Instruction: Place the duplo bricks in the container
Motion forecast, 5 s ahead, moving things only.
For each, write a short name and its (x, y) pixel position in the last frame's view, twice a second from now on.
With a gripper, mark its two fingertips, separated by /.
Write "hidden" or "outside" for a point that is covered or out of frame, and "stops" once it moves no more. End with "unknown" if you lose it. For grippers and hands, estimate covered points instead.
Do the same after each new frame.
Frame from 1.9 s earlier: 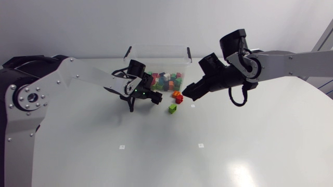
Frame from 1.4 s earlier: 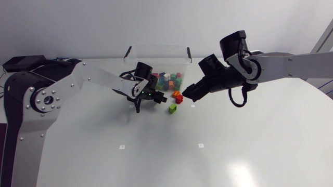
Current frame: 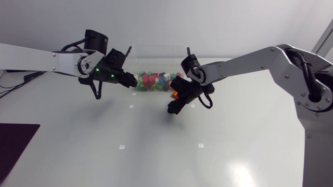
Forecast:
white duplo brick: (134, 78) (136, 56) (147, 67) (155, 75) (152, 75) stops
lime green duplo brick: hidden (172, 109) (176, 93) (179, 74) (177, 47) hidden (174, 78) stops
robot's left gripper: (131, 80)/(136, 83) (133, 59)/(138, 62) (143, 52)/(148, 55) (143, 54)/(157, 60) (135, 57)/(151, 67) (126, 64)/(142, 76) (99, 62)/(118, 74) (89, 67)/(110, 78) (82, 77)/(103, 85) (71, 81)/(94, 89) (62, 83)/(87, 90)
robot's right gripper: (168, 114)/(177, 105) (171, 113)/(175, 109) (174, 95)/(178, 92) (179, 79)/(183, 76) (173, 52)/(178, 50) (166, 59)/(172, 56) (165, 61)/(177, 55) (176, 67)/(190, 60) (178, 89)/(189, 81) (177, 103)/(187, 96) (177, 101)/(183, 96)

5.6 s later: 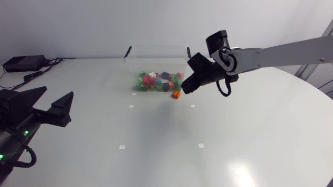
red duplo brick: hidden hidden (170, 60) (165, 64) (169, 82) (173, 83) stops
robot's left gripper: (49, 89)/(77, 95) (45, 99)/(74, 104) (42, 101)/(71, 106) (41, 102)/(70, 107) (42, 105)/(72, 111) (47, 111)/(76, 117) stops
robot's right gripper: (181, 88)/(186, 85) (177, 69)/(182, 66) (170, 60)/(175, 57) (159, 55)/(164, 52) (156, 55)/(170, 48) (169, 62)/(185, 53) (174, 89)/(187, 81) (173, 101)/(185, 93) (174, 103)/(184, 94) (173, 99)/(182, 91) (175, 99)/(179, 96)

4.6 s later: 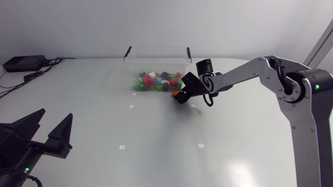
orange duplo brick: (176, 95) (178, 97) (186, 60) (169, 50) (165, 56) (163, 70) (162, 79) stops
robot's right gripper: (174, 99)/(182, 92) (177, 101)/(181, 98) (183, 66)/(188, 62) (166, 53)/(172, 49) (163, 56)/(168, 53) (159, 56)/(173, 49) (202, 31)/(222, 23) (248, 44)/(275, 37) (268, 74)/(300, 67) (270, 98)/(303, 93) (263, 112)/(294, 110)

